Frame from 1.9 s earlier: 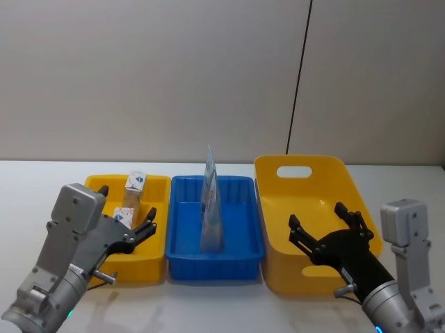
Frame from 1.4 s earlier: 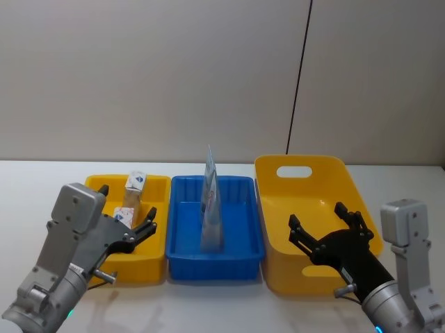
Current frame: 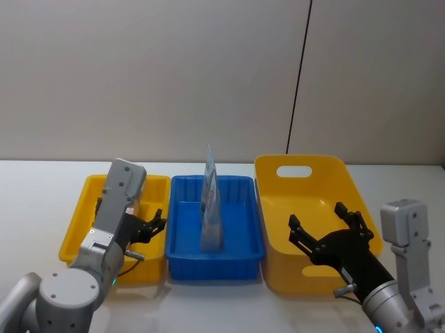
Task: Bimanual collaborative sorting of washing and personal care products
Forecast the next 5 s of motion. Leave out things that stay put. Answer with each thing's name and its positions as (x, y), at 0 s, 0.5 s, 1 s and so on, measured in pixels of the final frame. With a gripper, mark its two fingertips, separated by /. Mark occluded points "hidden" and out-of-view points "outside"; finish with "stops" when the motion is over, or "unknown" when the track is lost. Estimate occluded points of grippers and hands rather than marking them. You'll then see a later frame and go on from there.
pink patterned soap box: (120, 234) (120, 234) (120, 234) (120, 234) (120, 234) (119, 234) (119, 234) (119, 234) (115, 231) (114, 211) (119, 192)
robot's left gripper: (114, 197)/(157, 213) (106, 212)/(148, 229) (101, 222)/(144, 237) (96, 223)/(139, 235) (98, 226)/(140, 236) (96, 224)/(138, 234) (98, 221)/(139, 231) (104, 218)/(133, 225) (109, 218)/(125, 222) (108, 201)/(124, 206) (106, 164)/(123, 171)

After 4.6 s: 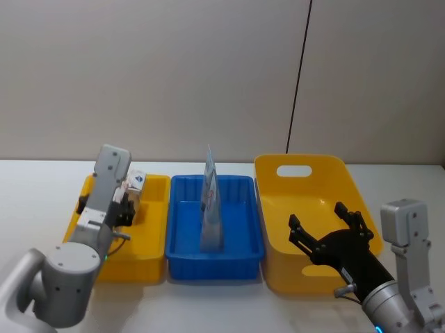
pink patterned soap box: (114, 207) (120, 188) (126, 170) (144, 169) (171, 182) (199, 196) (229, 234) (212, 260) (200, 270) (196, 274) (196, 275)
robot's left gripper: (107, 193)/(123, 198) (107, 159)/(123, 167) (115, 143)/(131, 154) (133, 139)/(147, 153) (162, 146)/(173, 162) (197, 166)/(205, 184) (231, 207)/(236, 226) (215, 233)/(219, 253) (201, 245)/(205, 265) (198, 248)/(203, 269) (197, 249)/(202, 270)
robot's right gripper: (292, 217)/(336, 204) (292, 217)/(336, 204) (292, 217)/(336, 204) (292, 217)/(336, 204) (292, 217)/(336, 204) (292, 217)/(336, 204) (292, 217)/(336, 204) (292, 217)/(336, 204) (292, 217)/(336, 204) (292, 217)/(336, 204) (282, 212)/(325, 195)

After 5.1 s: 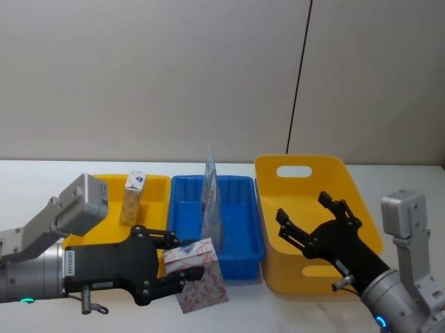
robot's right gripper: (280, 212)/(321, 194) (263, 217)/(299, 191) (249, 230)/(277, 197) (242, 251)/(257, 211) (243, 275)/(245, 229) (246, 305)/(233, 253) (236, 309)/(217, 256) (234, 301)/(215, 249) (233, 305)/(213, 253) (224, 303)/(205, 252) (215, 301)/(198, 250)

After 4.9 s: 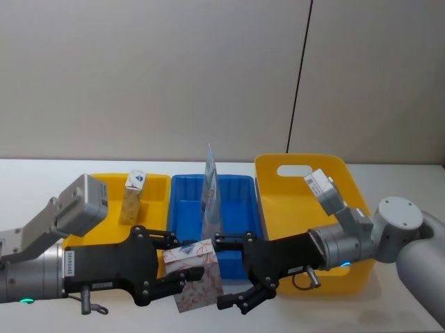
pink patterned soap box: (193, 275) (194, 276) (194, 276) (199, 276) (219, 271) (238, 266) (275, 249) (295, 234) (310, 217) (324, 200) (331, 188)
robot's left gripper: (197, 249)/(201, 270) (197, 249)/(201, 270) (197, 249)/(201, 270) (197, 243)/(204, 277) (194, 234)/(205, 288) stops
robot's right gripper: (217, 301)/(200, 250) (203, 304)/(187, 255) (191, 293)/(183, 266) (192, 291)/(186, 272) (202, 291)/(196, 271) (231, 277)/(227, 258) (268, 257)/(267, 239) (288, 241)/(289, 224) (297, 222)/(300, 208) (316, 201)/(322, 189) (329, 186)/(337, 176)

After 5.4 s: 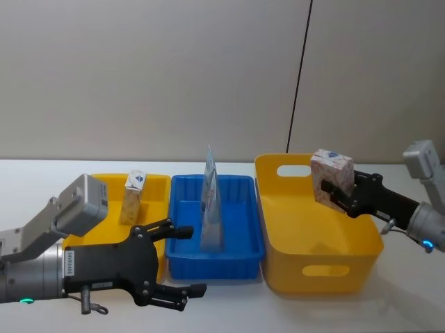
pink patterned soap box: (333, 180) (323, 175) (313, 169) (306, 193) (299, 225) (297, 245) stops
robot's right gripper: (323, 180)/(332, 171) (312, 169)/(321, 161) (304, 167)/(314, 160) (300, 168)/(311, 161) (296, 170)/(322, 154) (293, 163)/(323, 144) (295, 157)/(328, 137) (310, 192)/(346, 170) (281, 244)/(320, 219) (257, 254)/(297, 230) (239, 246)/(277, 224)

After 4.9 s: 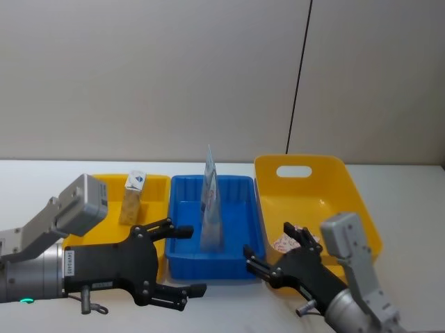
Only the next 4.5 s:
pale blue refill pouch: (212, 215) (212, 215) (212, 215) (212, 215) (211, 215) (209, 215) (206, 216) (204, 213) (209, 198) (230, 157)
robot's right gripper: (244, 248)/(283, 225) (214, 238)/(250, 216) (194, 229)/(227, 207) (184, 224)/(217, 203) (181, 218)/(214, 198) (190, 207)/(212, 195) (201, 202)/(207, 198) (202, 203)/(205, 202) (204, 179)/(206, 177) (233, 135)/(235, 133)

